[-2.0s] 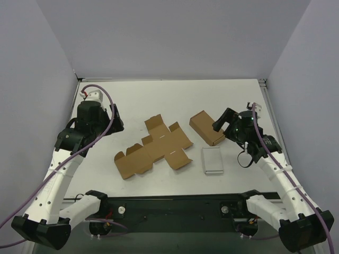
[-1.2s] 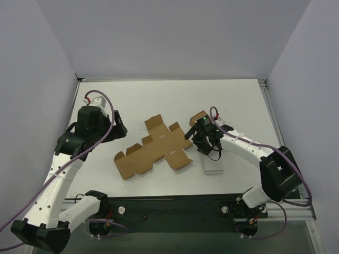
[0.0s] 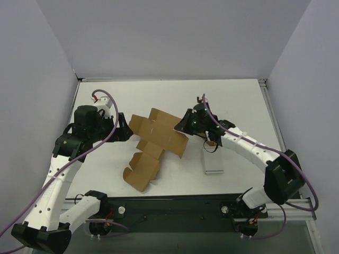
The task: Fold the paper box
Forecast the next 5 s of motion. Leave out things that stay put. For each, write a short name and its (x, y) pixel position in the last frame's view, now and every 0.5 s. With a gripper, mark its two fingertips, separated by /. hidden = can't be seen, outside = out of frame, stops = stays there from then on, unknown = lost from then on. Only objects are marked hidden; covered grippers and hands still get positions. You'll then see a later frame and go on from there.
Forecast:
unfolded brown cardboard box blank: (154, 145) (159, 140) (159, 138) (160, 140) (163, 141) (168, 139) (172, 141) (172, 141) (167, 144) (163, 147) (165, 149)
robot's left gripper: (115, 132)/(132, 132) (113, 125)/(129, 125) (115, 123)/(130, 124) (125, 126)/(130, 126) (133, 127)/(133, 127) (139, 128)/(139, 128) (143, 131)/(143, 131) (143, 131)/(143, 131) (141, 133)/(141, 133) (142, 135)/(142, 135) (143, 139)/(143, 139)
robot's right gripper: (176, 128)/(178, 128) (180, 122)/(181, 122) (178, 121)/(179, 121) (178, 122)/(180, 122) (184, 114)/(195, 114) (186, 112)/(197, 102) (177, 114)/(185, 97) (173, 119)/(177, 107) (172, 129)/(174, 122) (174, 134)/(179, 121) (176, 128)/(184, 111)

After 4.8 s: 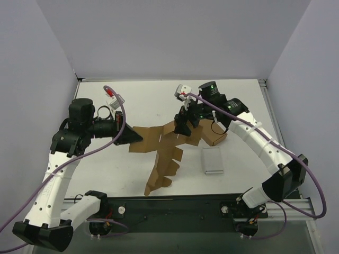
unfolded brown cardboard box blank: (165, 148) (166, 150) (166, 151) (165, 152) (165, 157) (166, 158) (162, 161) (158, 164) (157, 164) (160, 165) (163, 168)
robot's left gripper: (143, 137)/(143, 137) (142, 140)/(142, 140) (144, 141)/(144, 141) (144, 140)/(144, 140) (124, 125)/(139, 130) (131, 145)/(145, 148) (135, 150)/(147, 151) (137, 152)/(147, 153) (142, 153)/(151, 154) (151, 155)/(152, 155) (156, 155)/(157, 155)
robot's right gripper: (174, 132)/(181, 116) (183, 132)/(191, 113) (177, 134)/(183, 115) (177, 129)/(177, 127) (178, 134)/(179, 132) (177, 139)/(179, 137) (176, 140)/(178, 138) (173, 145)/(175, 144) (173, 145)/(175, 144) (173, 143)/(175, 141) (172, 147)/(173, 146)

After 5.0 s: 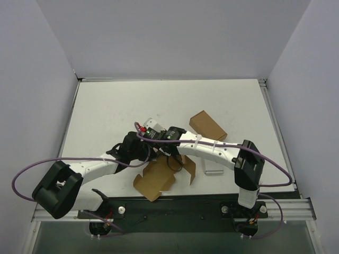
unfolded brown cardboard box blank: (163, 168) (160, 171) (157, 177) (154, 183) (153, 185) (153, 187) (155, 189) (158, 191) (161, 180) (167, 168) (174, 162)
robot's left gripper: (156, 155)/(156, 155) (155, 157)/(156, 157) (139, 157)/(149, 159) (136, 162)/(145, 163) (141, 160)/(150, 164) (145, 159)/(151, 162) (144, 158)/(153, 162) (145, 159)/(153, 164) (143, 157)/(154, 164) (142, 139)/(157, 150) (148, 137)/(157, 153)
robot's right gripper: (172, 147)/(173, 145) (170, 152)/(172, 150) (165, 154)/(167, 152) (165, 160)/(166, 158) (162, 162)/(163, 159) (163, 163)/(163, 161) (165, 164)/(166, 162) (167, 166)/(168, 164) (168, 160)/(168, 158) (176, 141)/(177, 139) (180, 140)/(181, 138)

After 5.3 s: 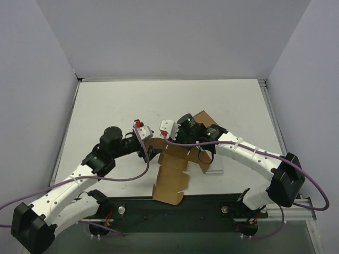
unfolded brown cardboard box blank: (175, 163) (174, 165) (173, 165) (173, 166) (172, 169) (172, 171) (172, 173) (172, 173) (177, 174) (182, 163) (179, 161)
robot's left gripper: (154, 132)/(162, 149) (159, 133)/(166, 146) (163, 137)/(167, 144) (167, 140)/(167, 140) (168, 141)/(168, 141) (167, 144)/(167, 144) (166, 144)/(166, 144) (166, 145)/(166, 145) (168, 147)/(168, 147) (161, 139)/(169, 154) (145, 124)/(159, 134)
robot's right gripper: (180, 143)/(181, 140) (179, 144)/(180, 142) (179, 144)/(179, 142) (178, 145)/(179, 142) (183, 148)/(190, 138) (187, 144)/(197, 145) (175, 143)/(182, 151) (181, 137)/(185, 149) (179, 141)/(181, 149) (177, 144)/(177, 145) (167, 146)/(168, 148)

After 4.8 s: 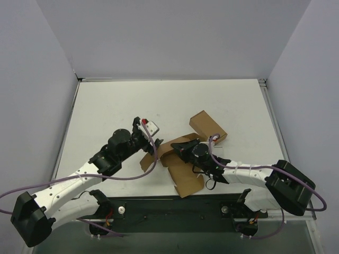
unfolded brown cardboard box blank: (179, 161) (178, 161) (180, 161) (184, 162) (187, 162) (188, 162) (190, 161) (191, 162) (193, 163) stops
robot's left gripper: (151, 125)/(163, 139) (130, 139)/(147, 142) (126, 156)/(142, 157) (140, 161)/(153, 164) (150, 160)/(162, 166) (157, 163)/(169, 171) (158, 159)/(170, 166) (162, 153)/(174, 160) (166, 154)/(176, 159) (167, 153)/(177, 156) (169, 152)/(177, 154)
robot's right gripper: (172, 144)/(172, 146) (166, 146)/(166, 147) (169, 145)/(170, 147) (171, 147)/(172, 149) (172, 148)/(173, 149) (173, 148)/(174, 150) (175, 147)/(175, 149) (177, 148)/(178, 149) (178, 148)/(179, 150) stops

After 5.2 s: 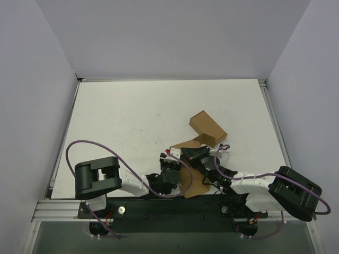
unfolded brown cardboard box blank: (194, 165) (194, 167) (194, 169) (194, 169) (194, 169) (195, 169) (194, 168) (188, 169) (176, 171) (163, 177) (158, 180)
robot's left gripper: (170, 152)/(178, 154) (171, 154)/(183, 157) (168, 159)/(182, 168) (165, 161)/(176, 169) (170, 164)/(178, 169) (175, 162)/(181, 166) (176, 157)/(181, 159) (176, 156)/(178, 156) (164, 156)/(165, 156) (150, 162)/(151, 162) (146, 165)/(146, 165)
robot's right gripper: (181, 149)/(182, 150) (184, 151)/(185, 152) (184, 153)/(185, 154) (184, 153)/(185, 154) (184, 153)/(185, 155) (185, 153)/(185, 154) (185, 152)/(186, 153) (187, 153)/(188, 155) (195, 153)/(203, 158) (198, 171)/(213, 167) (186, 178)/(200, 170)

